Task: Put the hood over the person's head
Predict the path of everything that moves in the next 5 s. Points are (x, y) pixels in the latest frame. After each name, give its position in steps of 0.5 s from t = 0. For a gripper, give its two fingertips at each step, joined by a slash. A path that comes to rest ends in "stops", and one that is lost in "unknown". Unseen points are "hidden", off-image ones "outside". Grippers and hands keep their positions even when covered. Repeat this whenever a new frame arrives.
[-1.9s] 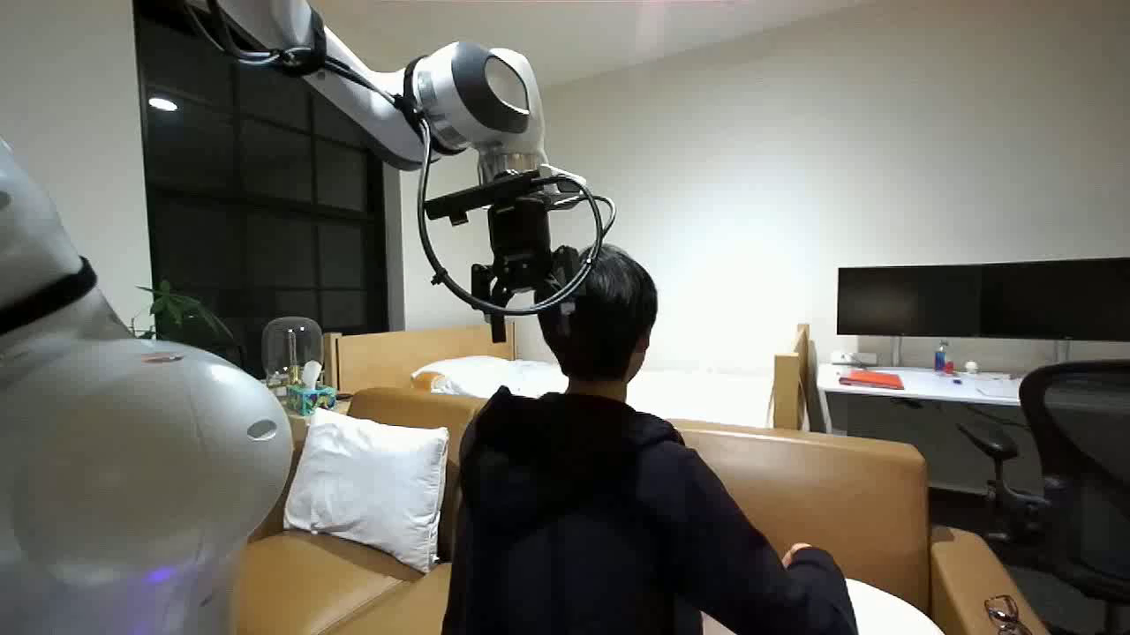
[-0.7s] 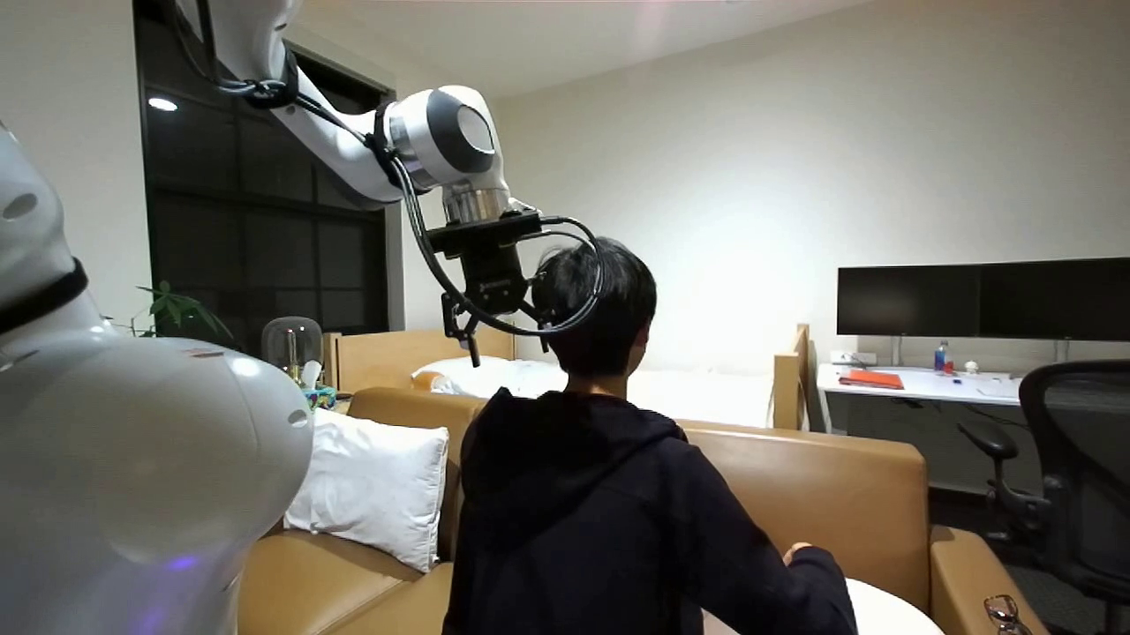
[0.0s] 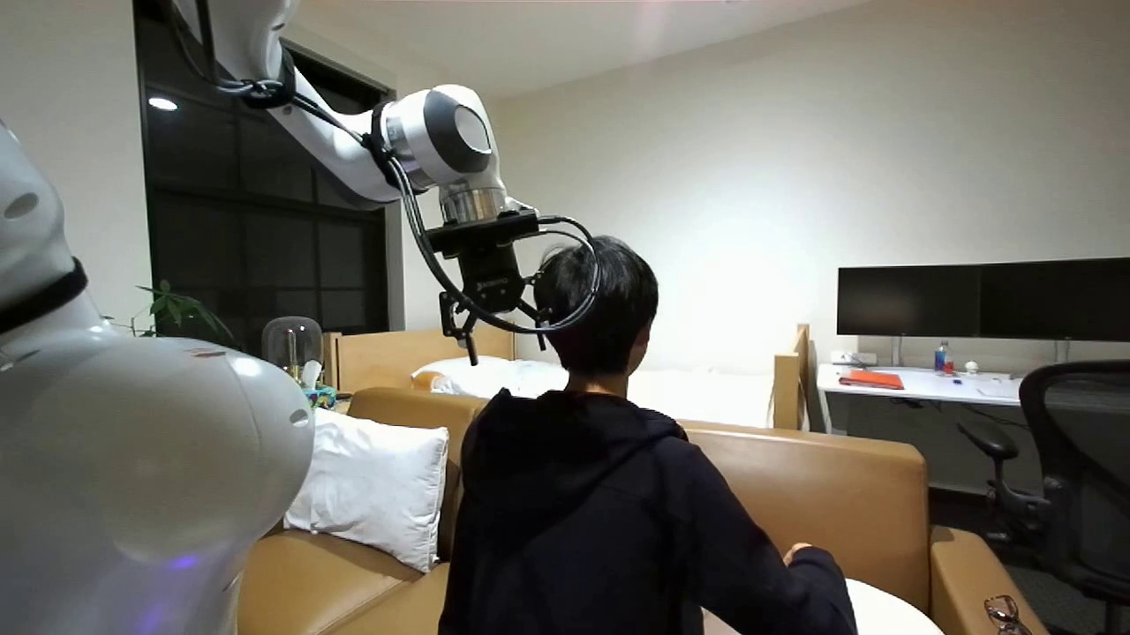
gripper: (542, 350)/(480, 364) (527, 362)/(469, 379) (531, 383)/(473, 400) (536, 397)/(477, 414) (532, 409)/(482, 423) (519, 412)/(498, 418) (525, 407)/(494, 416) (525, 407)/(494, 416) (528, 403)/(487, 415) (533, 396)/(476, 414) (541, 379)/(488, 399)

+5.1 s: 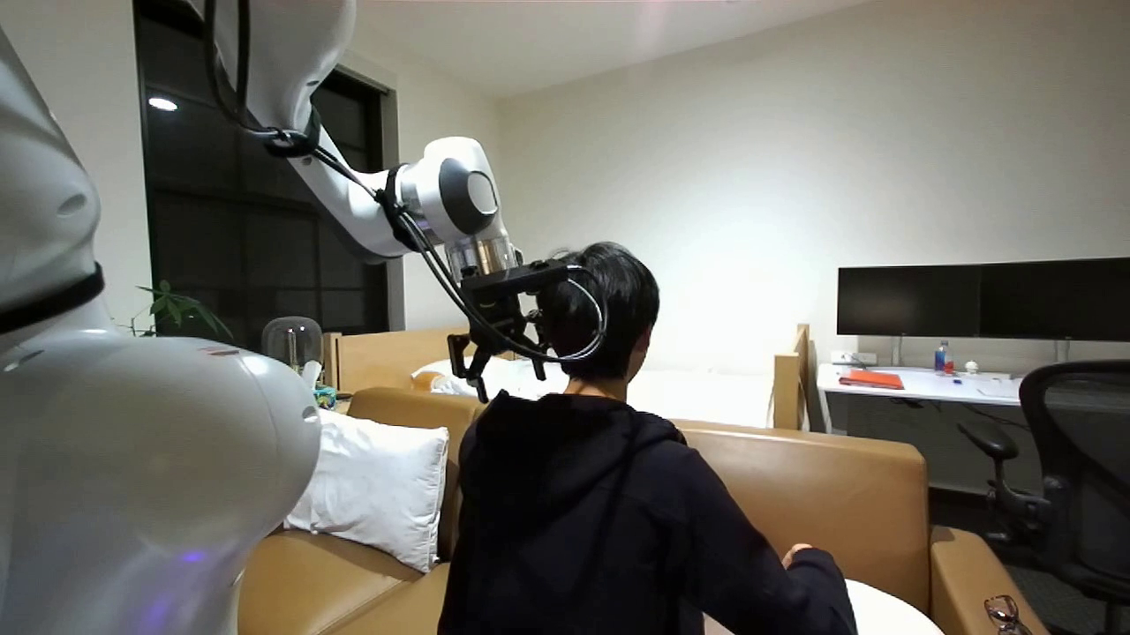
black hood: (556, 450) (556, 450) (556, 450) (556, 450) (556, 450) (556, 450) (556, 450) (555, 449) (549, 439) (544, 425) (540, 406)
gripper: (540, 381)/(488, 401) (528, 418)/(477, 436) (530, 422)/(479, 440) (530, 402)/(479, 420) (526, 395)/(473, 413) (522, 403)/(476, 418) (509, 416)/(490, 422) (502, 416)/(500, 417) (511, 393)/(509, 393) (516, 360)/(514, 361) (529, 335)/(527, 336)

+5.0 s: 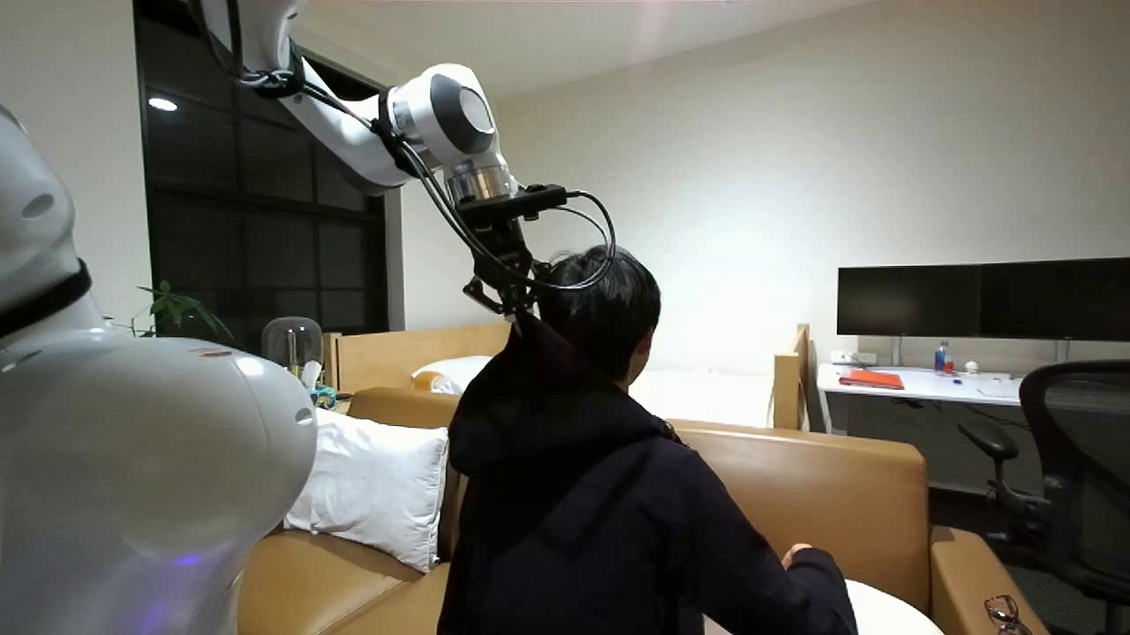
black hood: (540, 406) (546, 373) (549, 360) (549, 370) (551, 370) (551, 361) (551, 349) (551, 338) (557, 321) (584, 329) (608, 340)
gripper: (529, 335)/(527, 336) (546, 289)/(545, 289) (554, 278)/(552, 278) (543, 293)/(541, 293) (546, 294)/(544, 295) (559, 274)/(557, 274) (560, 255)/(558, 256) (555, 243)/(553, 244) (567, 215)/(565, 216) (615, 217)/(613, 217) (648, 227)/(646, 228)

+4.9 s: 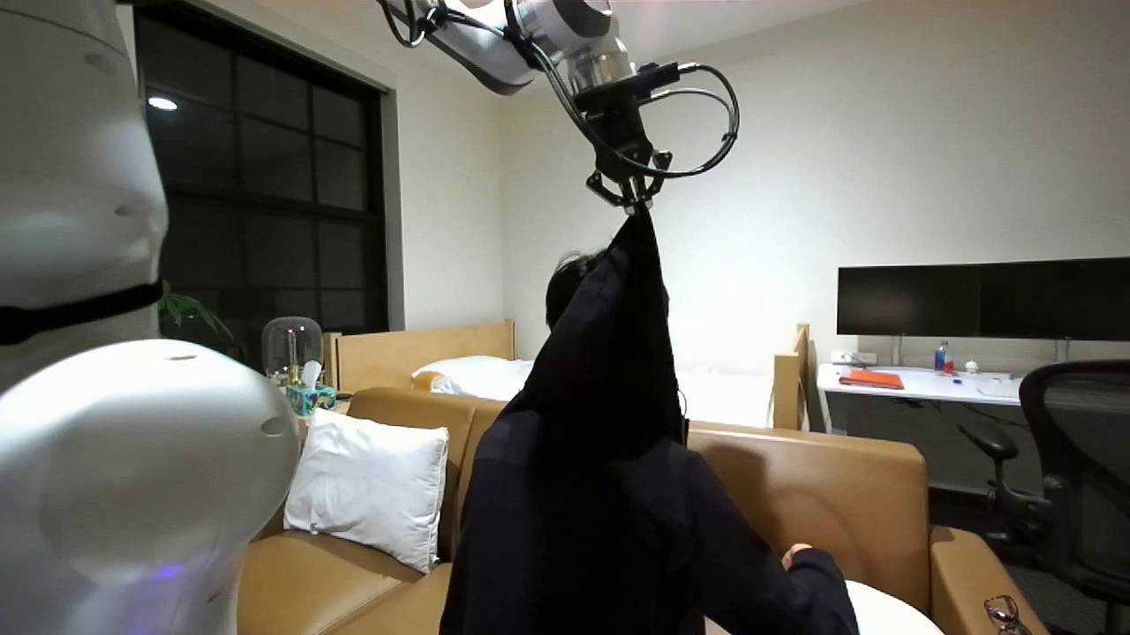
gripper: (648, 229)/(646, 229) (630, 219)/(628, 220) (596, 232)/(594, 233) (622, 242)/(621, 242) (666, 246)/(664, 246) (662, 248)/(660, 248) (642, 254)/(640, 255) (636, 256)/(634, 256) (631, 260)/(629, 261) (637, 261)/(635, 262) (667, 244)/(665, 244)

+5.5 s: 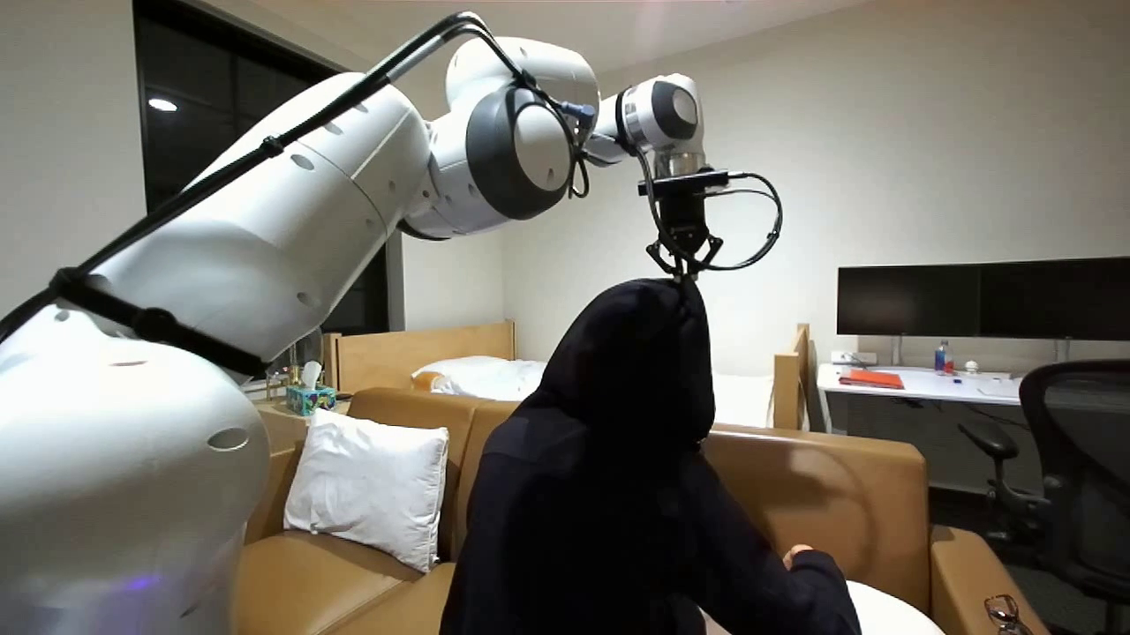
gripper: (690, 297)/(688, 298) (693, 306)/(691, 307) (688, 284)/(687, 284) (677, 290)/(675, 290) (677, 298)/(674, 298) (693, 294)/(667, 296) (700, 273)/(651, 278) (687, 245)/(635, 251) (666, 236)/(615, 241) (660, 237)/(610, 241) (651, 239)/(601, 242)

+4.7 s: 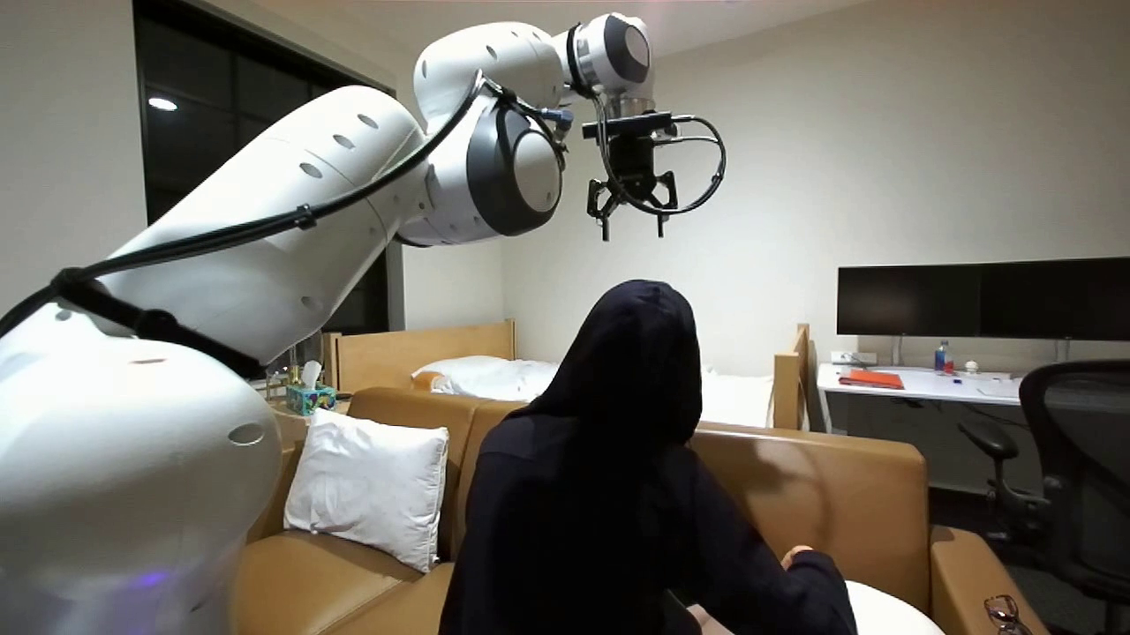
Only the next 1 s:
gripper: (660, 237)/(610, 241) (637, 239)/(589, 241) (617, 241)/(569, 241)

